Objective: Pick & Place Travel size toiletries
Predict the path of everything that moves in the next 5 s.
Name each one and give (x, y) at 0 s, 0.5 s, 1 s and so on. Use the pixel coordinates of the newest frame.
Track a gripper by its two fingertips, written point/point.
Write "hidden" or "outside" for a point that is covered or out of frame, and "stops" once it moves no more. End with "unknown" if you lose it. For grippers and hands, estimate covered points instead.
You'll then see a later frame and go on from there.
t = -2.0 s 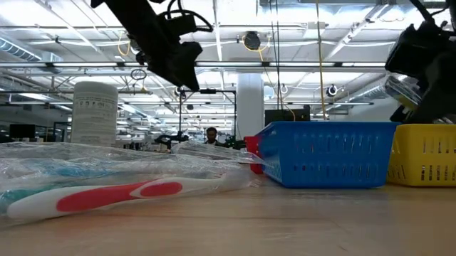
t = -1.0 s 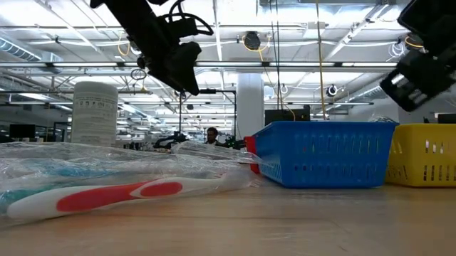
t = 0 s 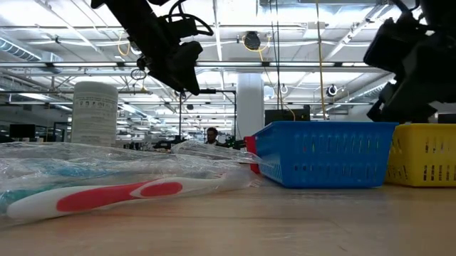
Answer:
wrapped blue toothbrush: (118, 165) (118, 165) (118, 165) (112, 165) (103, 164) (85, 161) (86, 162) (94, 155) (127, 113) (174, 76) (266, 63)
wrapped blue toothbrush: (78, 170) (78, 170) (78, 170) (79, 170) (75, 168) (57, 165) stops
wrapped green toothbrush: (68, 187) (68, 187) (68, 187) (76, 185) (78, 184) (61, 183) stops
robot's left gripper: (185, 92)/(200, 94) (186, 97)/(199, 98) (150, 121)/(155, 107) (160, 149)/(160, 146) (118, 153)/(119, 170) (93, 114)/(101, 133) (78, 152)/(92, 166) (94, 173)/(109, 181) (117, 167)/(118, 168) (201, 59)/(202, 58) (294, 22)/(294, 21)
robot's right gripper: (383, 133)/(377, 140) (351, 107)/(351, 107) (337, 28)/(337, 28) (332, 41)/(332, 41) (332, 44)/(332, 44) (332, 45)/(332, 45) (332, 47)/(332, 47) (332, 47)/(332, 47) (330, 49)/(330, 49) (327, 56)/(327, 56) (328, 51)/(328, 51)

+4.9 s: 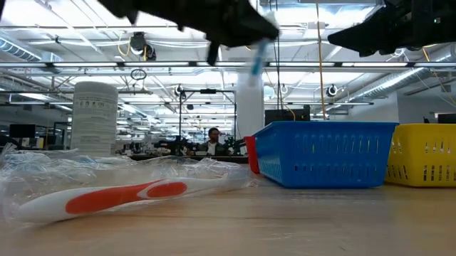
wrapped blue toothbrush: (258, 60) (296, 75) (291, 94) (290, 99) (362, 112) (397, 116) stops
wrapped blue toothbrush: (57, 165) (57, 165) (57, 165) (57, 165) (57, 165) (57, 165) (57, 165) (57, 165) (64, 164) (88, 161) (174, 105)
robot's left gripper: (274, 34)/(274, 33) (311, 41)/(312, 40) (307, 70)/(308, 67) (299, 85)/(309, 70) (306, 88)/(319, 53) (299, 96)/(310, 63) (144, 120)/(161, 106) (92, 159)/(117, 161) (85, 172)/(108, 176) (118, 170)/(123, 171) (191, 121)/(192, 121)

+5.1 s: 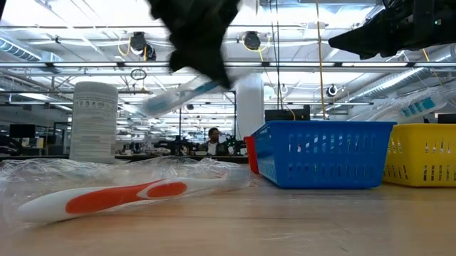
wrapped blue toothbrush: (194, 91) (281, 44) (306, 77) (350, 112) (360, 119) stops
wrapped green toothbrush: (61, 183) (61, 183) (61, 183) (61, 183) (61, 183) (61, 183) (79, 180) (125, 174) (145, 170) (173, 145) (219, 104)
robot's left gripper: (222, 97)/(222, 96) (304, 17)/(304, 16) (335, 53)/(336, 52) (321, 79)/(328, 73) (249, 81)/(253, 71) (71, 126)/(85, 127) (18, 164)/(33, 169) (170, 152)/(179, 151) (156, 165)/(165, 161) (142, 190)/(151, 191) (181, 125)/(182, 124)

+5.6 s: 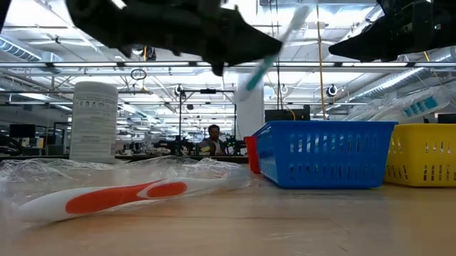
wrapped green toothbrush: (273, 55) (324, 64) (331, 80) (346, 94) (361, 107) (370, 115) stops
wrapped red toothbrush: (133, 193) (133, 193) (133, 193) (133, 193) (133, 193) (133, 193) (133, 193) (126, 191) (126, 191) (123, 190) (44, 176)
robot's left gripper: (277, 44)/(277, 44) (329, 60)/(331, 57) (319, 79)/(326, 71) (312, 84)/(327, 71) (228, 99)/(235, 86) (202, 117)/(209, 71) (145, 211)/(166, 200) (91, 207)/(97, 209) (223, 112)/(228, 106) (198, 185)/(198, 185) (72, 166)/(72, 166)

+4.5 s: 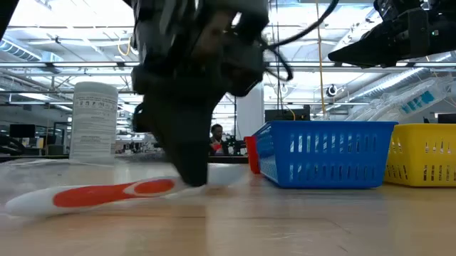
wrapped red toothbrush: (123, 190) (44, 176) (41, 175) (43, 174) (101, 170) (173, 166) (176, 166) (183, 165) (188, 165) (189, 165) (218, 107)
robot's left gripper: (198, 185)/(198, 185) (72, 166)/(72, 166) (23, 139)/(24, 142) (26, 161)/(37, 181) (111, 165)/(112, 177) (157, 126)/(159, 131) (155, 168)/(163, 165) (154, 175)/(165, 172) (150, 188)/(159, 188) (156, 184)/(156, 184) (195, 95)/(195, 95)
robot's right gripper: (329, 69)/(329, 69) (329, 68)/(329, 68) (329, 69)/(329, 69) (329, 71)/(329, 71) (329, 69)/(329, 69) (329, 69)/(329, 69) (329, 71)/(329, 71) (327, 76)/(327, 76) stops

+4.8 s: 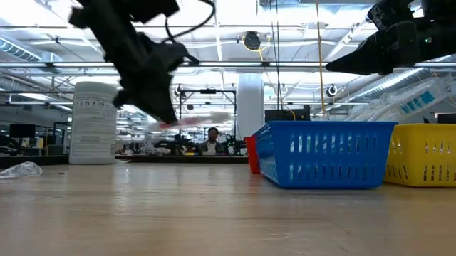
wrapped blue toothbrush: (398, 113) (398, 113) (398, 113) (391, 114) (387, 115) (384, 117) stops
wrapped blue toothbrush: (360, 119) (360, 119) (360, 119) (355, 119) (350, 120) (346, 121) stops
wrapped green toothbrush: (370, 115) (370, 115) (370, 115) (365, 116) (361, 117) (357, 118) stops
wrapped red toothbrush: (189, 122) (262, 84) (310, 101) (329, 121) stops
blue plastic basket: (325, 154) (325, 154) (325, 154) (320, 154) (315, 154) (311, 154) stops
robot's left gripper: (174, 131)/(174, 131) (247, 65)/(247, 64) (308, 107)/(309, 106) (285, 134)/(286, 133) (278, 140)/(299, 124) (277, 40)/outside (170, 1)/outside (133, 44)/(128, 29) (120, 73)/(114, 62) (122, 79)/(116, 68) (122, 80)/(116, 71)
robot's right gripper: (326, 79)/(326, 79) (326, 77)/(326, 77) (326, 77)/(326, 77) (326, 78)/(326, 78) (326, 78)/(326, 78) (326, 78)/(326, 78) (341, 50)/(341, 50) (351, 45)/(351, 45) (352, 46)/(352, 46) (360, 53)/(360, 53) (365, 40)/(365, 40)

